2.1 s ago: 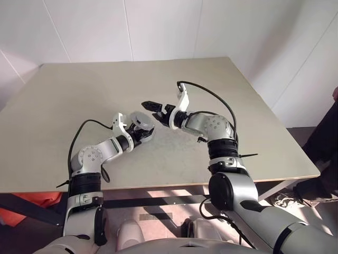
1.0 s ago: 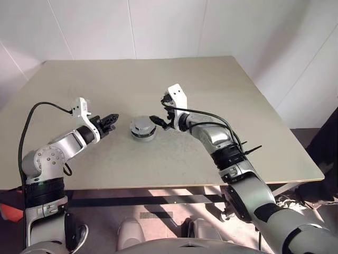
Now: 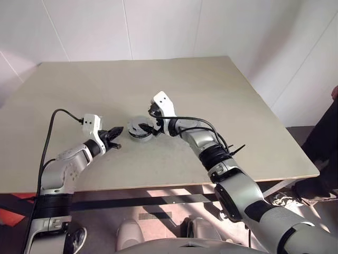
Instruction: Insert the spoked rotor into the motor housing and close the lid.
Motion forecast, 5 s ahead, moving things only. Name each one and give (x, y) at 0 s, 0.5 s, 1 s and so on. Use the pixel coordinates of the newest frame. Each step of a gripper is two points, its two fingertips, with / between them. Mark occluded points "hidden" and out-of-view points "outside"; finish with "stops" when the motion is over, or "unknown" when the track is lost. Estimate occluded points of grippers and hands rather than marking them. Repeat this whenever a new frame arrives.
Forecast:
left gripper: (124, 127)/(121, 147) (124, 128)/(121, 148) (125, 130)/(122, 150) (118, 128)/(115, 146) (108, 128)/(106, 144) (110, 131)/(108, 148) (111, 132)/(109, 148) (112, 132)/(110, 148) (113, 133)/(112, 149) stops
right gripper: (138, 124)/(149, 111) (135, 126)/(146, 113) (132, 128)/(142, 114) (136, 127)/(143, 116) (135, 129)/(143, 117) (130, 131)/(140, 117) (131, 132)/(140, 119) (132, 131)/(141, 118) (133, 131)/(143, 118) stops

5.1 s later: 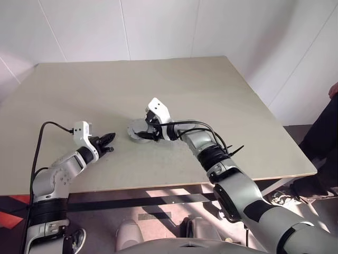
round grey lid: (139, 129) (139, 129) (139, 129) (140, 129) (143, 128) (146, 128) (146, 129) (146, 129) (146, 129) (143, 130) (140, 131)
left gripper: (116, 133)/(114, 149) (117, 135)/(115, 151) (118, 135)/(116, 152) (118, 135)/(116, 152) (132, 128)/(131, 141) (149, 120)/(148, 127) (143, 124)/(142, 130) (143, 123)/(142, 130) (145, 123)/(143, 130) (143, 124)/(141, 131) (137, 126)/(137, 134)
right gripper: (135, 133)/(146, 119) (135, 133)/(145, 119) (135, 133)/(144, 119) (136, 133)/(144, 119) (138, 134)/(145, 119) (142, 134)/(146, 120) (142, 133)/(147, 119) (144, 133)/(152, 117) (157, 117)/(162, 121) (152, 126)/(165, 134) (142, 125)/(155, 134)

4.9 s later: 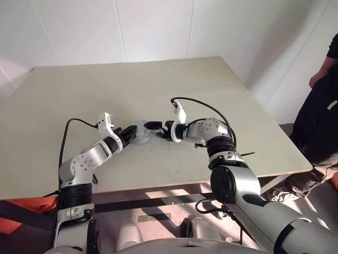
round grey lid: (139, 131) (140, 130) (139, 130) (141, 124) (144, 117) (148, 110) (143, 104) (137, 97) (135, 94) (135, 96) (137, 97)
grey motor housing: (140, 134) (140, 133) (139, 133) (142, 127) (145, 120) (148, 113) (143, 107) (138, 101) (135, 98) (136, 100) (137, 101)
left gripper: (137, 126)/(137, 134) (134, 128)/(136, 135) (133, 128)/(135, 135) (130, 124)/(131, 132) (127, 120)/(127, 128) (125, 116)/(123, 125) (123, 107)/(123, 119) (125, 102)/(129, 115) (130, 96)/(136, 110) (130, 89)/(136, 105) (134, 92)/(137, 103)
right gripper: (143, 125)/(156, 134) (139, 124)/(152, 132) (135, 124)/(146, 133) (139, 119)/(148, 128) (145, 112)/(151, 121) (151, 106)/(154, 114) (147, 99)/(150, 109) (142, 92)/(145, 102) (139, 89)/(143, 99) (139, 91)/(142, 101) (140, 92)/(144, 102)

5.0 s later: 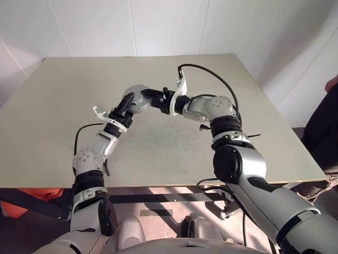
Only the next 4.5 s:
round grey lid: (137, 97) (142, 103) (109, 106) (89, 118) (88, 120) (93, 118) (87, 121) stops
grey motor housing: (137, 101) (142, 107) (110, 110) (89, 121) (89, 123) (93, 122) (88, 124) stops
left gripper: (134, 92)/(137, 103) (138, 98)/(140, 107) (105, 102)/(107, 111) (84, 112)/(87, 119) (84, 107)/(83, 114) (92, 93)/(79, 98) (140, 123)/(126, 119) (147, 128)/(133, 123) (149, 126)/(135, 121) (151, 123)/(136, 119)
right gripper: (140, 92)/(144, 102) (143, 86)/(154, 100) (146, 91)/(157, 101) (145, 93)/(157, 102) (149, 93)/(160, 98) (159, 95)/(169, 89) (175, 126)/(183, 113) (174, 123)/(183, 110) (174, 119)/(184, 106) (176, 117)/(186, 104)

